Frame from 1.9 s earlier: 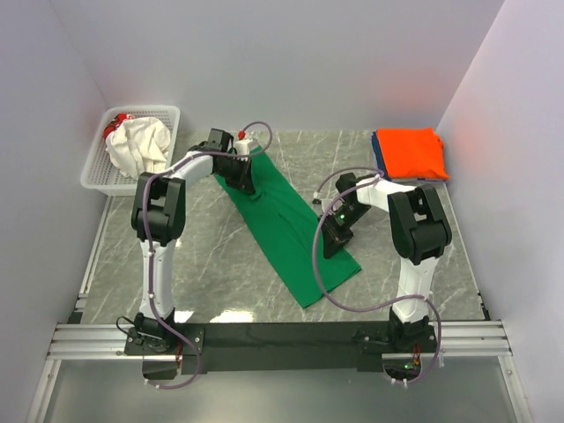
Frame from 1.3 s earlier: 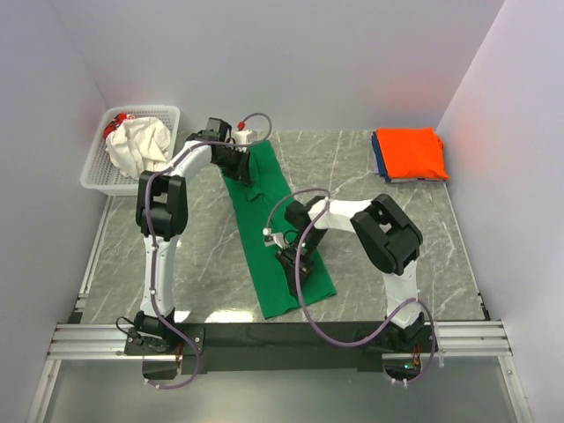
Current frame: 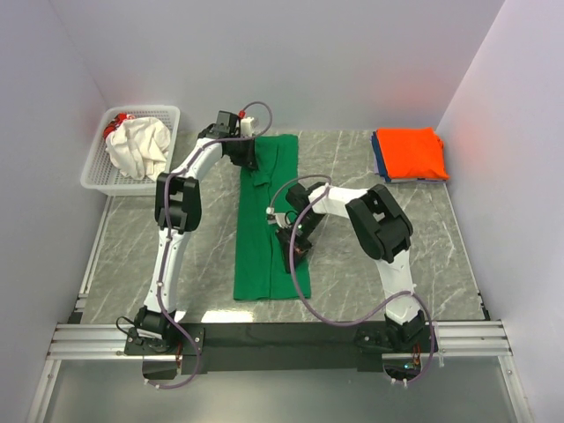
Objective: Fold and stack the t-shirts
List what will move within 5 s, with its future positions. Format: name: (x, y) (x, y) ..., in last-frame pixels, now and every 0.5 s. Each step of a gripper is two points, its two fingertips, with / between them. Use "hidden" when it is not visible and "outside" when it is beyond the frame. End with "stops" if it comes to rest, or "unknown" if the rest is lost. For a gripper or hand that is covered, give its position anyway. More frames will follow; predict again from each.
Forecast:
green t-shirt: (271, 220) (271, 217) (271, 217) (271, 217) (271, 217) (271, 218) (272, 223) (273, 227) (273, 223) (270, 209) (271, 202)
robot's left gripper: (255, 168)/(257, 168) (249, 158)/(260, 160) (202, 160)/(221, 187) (218, 233)/(225, 265) (235, 283)/(233, 297) (243, 288)/(240, 300) (245, 291)/(243, 301) (247, 295)/(247, 295) (247, 291)/(247, 291) (243, 241)/(243, 241) (244, 208)/(244, 208)
robot's right gripper: (287, 271)/(287, 271) (284, 259)/(289, 254) (313, 255)/(318, 235) (303, 275)/(303, 244) (307, 296)/(301, 275) (307, 300)/(301, 288) (300, 292)/(298, 288) (303, 295)/(303, 295) (304, 286)/(304, 286) (299, 245)/(299, 245) (294, 216)/(294, 216)

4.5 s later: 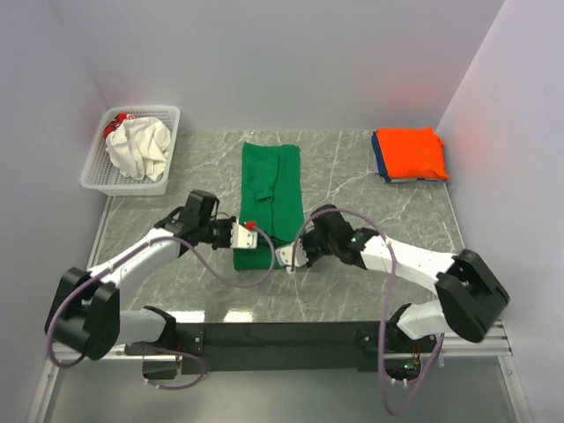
green t-shirt: (270, 208) (271, 202) (271, 200) (271, 200) (271, 200) (271, 200) (269, 220) (270, 243) (270, 244) (270, 242) (268, 264)
robot's left gripper: (243, 237)/(243, 237) (245, 207)/(245, 207) (245, 192)/(245, 203) (232, 209)/(234, 221) (242, 240)/(241, 253) (244, 248)/(244, 250) (245, 267)/(245, 267) (237, 286)/(237, 286) (239, 223)/(239, 223) (240, 226)/(240, 226) (235, 253)/(236, 255)
robot's right gripper: (298, 242)/(298, 242) (294, 215)/(294, 215) (296, 214)/(290, 194) (302, 226)/(299, 207) (305, 256)/(300, 241) (300, 247)/(300, 247) (297, 262)/(297, 262) (309, 281)/(309, 281) (303, 232)/(303, 232) (297, 229)/(297, 229) (296, 257)/(296, 253)

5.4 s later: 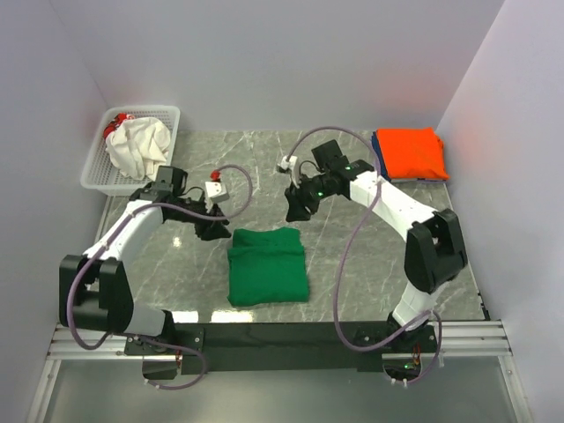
green t-shirt: (268, 267) (268, 267) (268, 267) (268, 265) (267, 260) (266, 256) (266, 254) (266, 254) (267, 252) (269, 242) (266, 234)
robot's left gripper: (230, 224)/(232, 235) (257, 237)/(256, 251) (265, 245)/(264, 255) (267, 243)/(267, 243) (266, 226)/(266, 226) (264, 226)/(264, 226) (256, 207)/(257, 218) (232, 223)/(239, 230) (232, 231)/(238, 234) (235, 221)/(236, 222) (226, 204)/(232, 205)
robot's right gripper: (285, 220)/(289, 211) (265, 224)/(268, 222) (264, 229)/(267, 228) (264, 232)/(266, 232) (263, 235)/(265, 235) (264, 232)/(266, 232) (295, 192)/(304, 192) (296, 224)/(305, 225) (294, 229)/(296, 229) (295, 214)/(295, 214) (295, 211)/(298, 211)

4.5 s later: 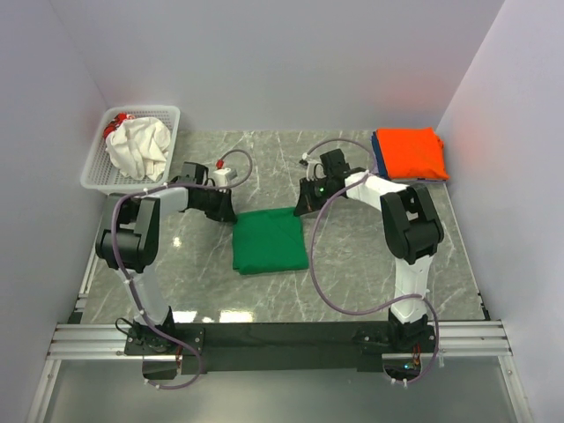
green t-shirt: (270, 241) (266, 234) (266, 233) (267, 219) (268, 219) (264, 212) stops
robot's left gripper: (235, 220)/(237, 221) (225, 202)/(231, 203) (249, 201)/(254, 201) (252, 200)/(256, 198) (255, 209)/(258, 208) (246, 214)/(250, 212) (248, 221)/(251, 219) (245, 236)/(248, 232) (242, 200)/(245, 199) (243, 190)/(246, 186) (231, 177)/(237, 179)
robot's right gripper: (295, 214)/(295, 214) (294, 210)/(299, 209) (276, 201)/(280, 201) (279, 197)/(281, 199) (266, 215)/(269, 216) (280, 225)/(283, 227) (262, 227)/(265, 229) (273, 239)/(276, 241) (271, 202)/(274, 203) (277, 184)/(281, 188) (290, 179)/(297, 184)

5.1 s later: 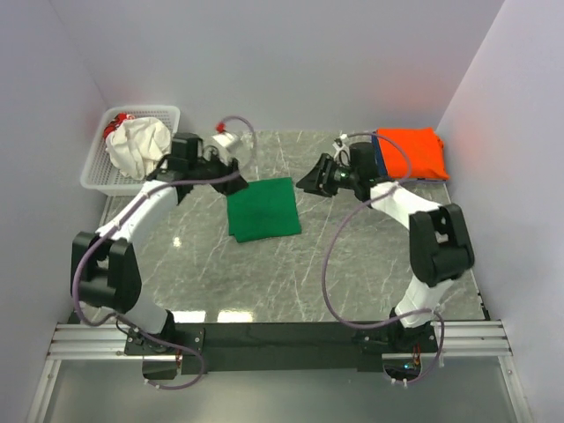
green t-shirt: (264, 210) (262, 210) (262, 210) (262, 209) (266, 210) (267, 210) (274, 205) (315, 177) (362, 158) (379, 147) (386, 137)
robot's left gripper: (241, 179)/(248, 186) (288, 226)/(291, 238) (292, 228)/(293, 231) (293, 217)/(293, 217) (294, 217)/(294, 217) (296, 215)/(296, 215) (291, 210)/(293, 215) (245, 181)/(257, 194) (239, 198)/(252, 210) stops
robot's right gripper: (297, 184)/(304, 189) (324, 195)/(331, 202) (322, 200)/(331, 210) (306, 203)/(314, 217) (288, 200)/(294, 215) (284, 195)/(287, 205) (286, 197)/(286, 197) (329, 161)/(329, 161) (376, 138)/(376, 138) (386, 126)/(386, 126) (393, 116)/(393, 116)

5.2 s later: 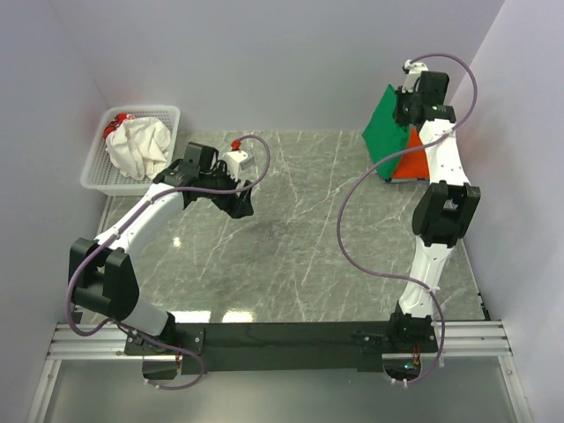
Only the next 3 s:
green t-shirt: (388, 134) (397, 131) (403, 136) (407, 145) (411, 149) stops
robot's right gripper: (395, 115)/(395, 115) (408, 112)/(408, 112) (423, 119)/(423, 119) (428, 134)/(428, 134) (430, 138)/(446, 137) (431, 130)/(447, 132) (426, 161)/(439, 168)

